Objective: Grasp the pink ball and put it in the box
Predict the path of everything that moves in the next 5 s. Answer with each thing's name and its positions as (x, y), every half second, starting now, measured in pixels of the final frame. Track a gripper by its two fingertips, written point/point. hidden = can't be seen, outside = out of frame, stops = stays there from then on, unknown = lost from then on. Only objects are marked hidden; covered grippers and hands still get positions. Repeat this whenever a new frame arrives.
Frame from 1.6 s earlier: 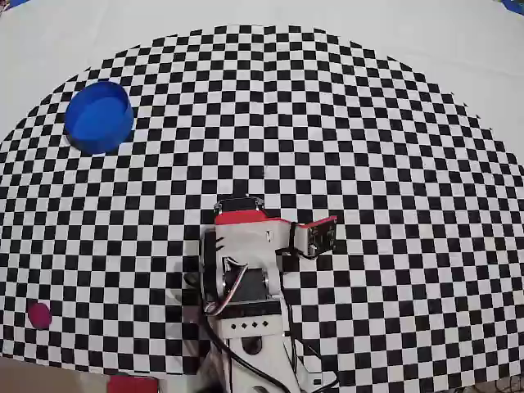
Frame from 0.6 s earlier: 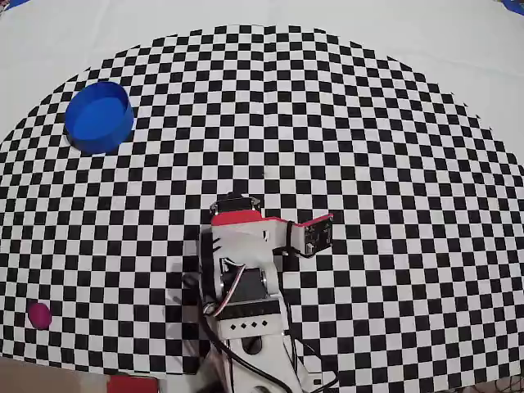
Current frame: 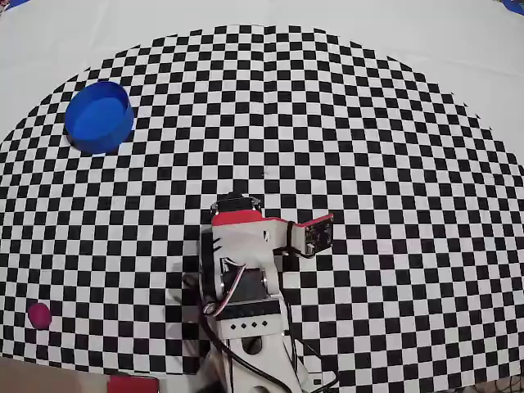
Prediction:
gripper: (237, 175)/(237, 174) (237, 175)/(237, 175) (238, 174)/(238, 173) (239, 139)/(239, 138) (251, 105)/(251, 105) (256, 96)/(256, 96) (261, 95)/(260, 95) (262, 96)/(261, 96) (262, 95)/(220, 98) (253, 91)/(201, 98) (210, 93)/(158, 107)

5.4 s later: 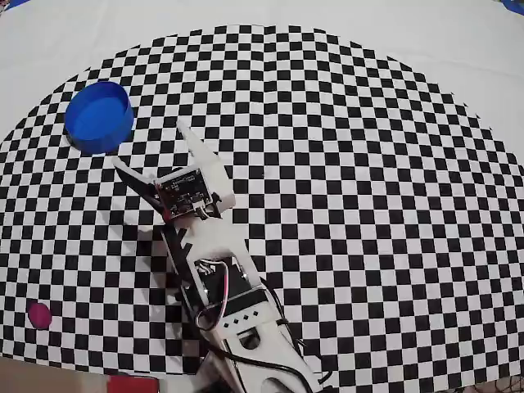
gripper: (168, 104)/(121, 126) (123, 127)/(81, 157) (93, 146)/(57, 182) (72, 167)/(41, 207) (53, 192)/(28, 235) (36, 222)/(19, 267) (25, 248)/(15, 295) (23, 265)/(18, 311) (29, 273)/(24, 317) (25, 275)/(22, 317) (21, 274)/(18, 315)

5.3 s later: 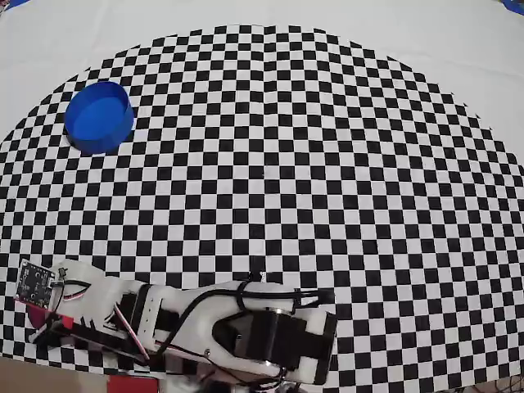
gripper: (18, 273)/(15, 313) (19, 269)/(15, 309) (30, 278)/(26, 317) (29, 278)/(26, 317) (24, 281)/(22, 318) (27, 286)/(25, 323) (31, 289)/(29, 325) (25, 287)/(23, 322) (26, 289)/(25, 325) stops

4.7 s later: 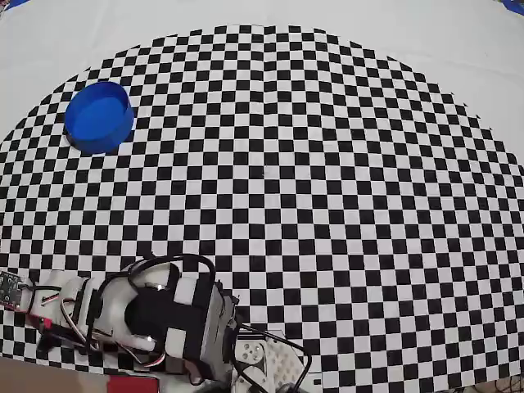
gripper: (24, 292)/(24, 327) (23, 291)/(22, 326) (22, 293)/(22, 328) (23, 294)/(23, 329) (23, 294)/(23, 329) (23, 294)/(22, 319) (19, 293)/(18, 307) (18, 293)/(18, 307) (9, 278)/(8, 292) (2, 268)/(1, 282) outside

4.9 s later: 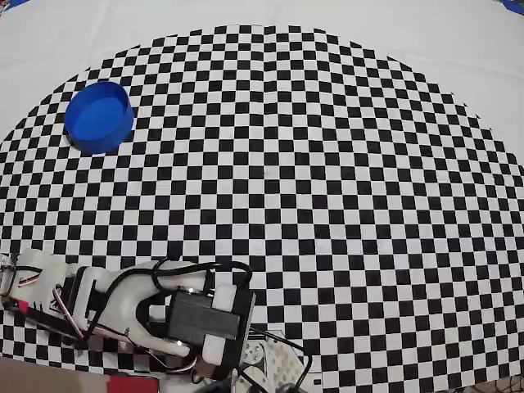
gripper: outside outside outside outside (2, 192)/outside (6, 179)/(0, 193) (21, 159)/(14, 172) (34, 141)/(25, 154) (49, 129)/(39, 141) (63, 113)/(53, 124) (77, 104)/(66, 114)

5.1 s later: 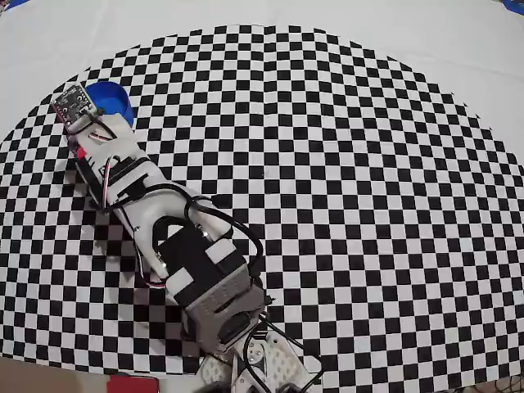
gripper: (81, 99)/(69, 109) (91, 92)/(80, 101) (98, 84)/(86, 93) (100, 78)/(88, 87) (98, 75)/(86, 83) (96, 73)/(85, 81) (96, 73)/(85, 82) (97, 74)/(85, 83) (97, 74)/(85, 83) (97, 74)/(85, 83) (97, 74)/(75, 91)

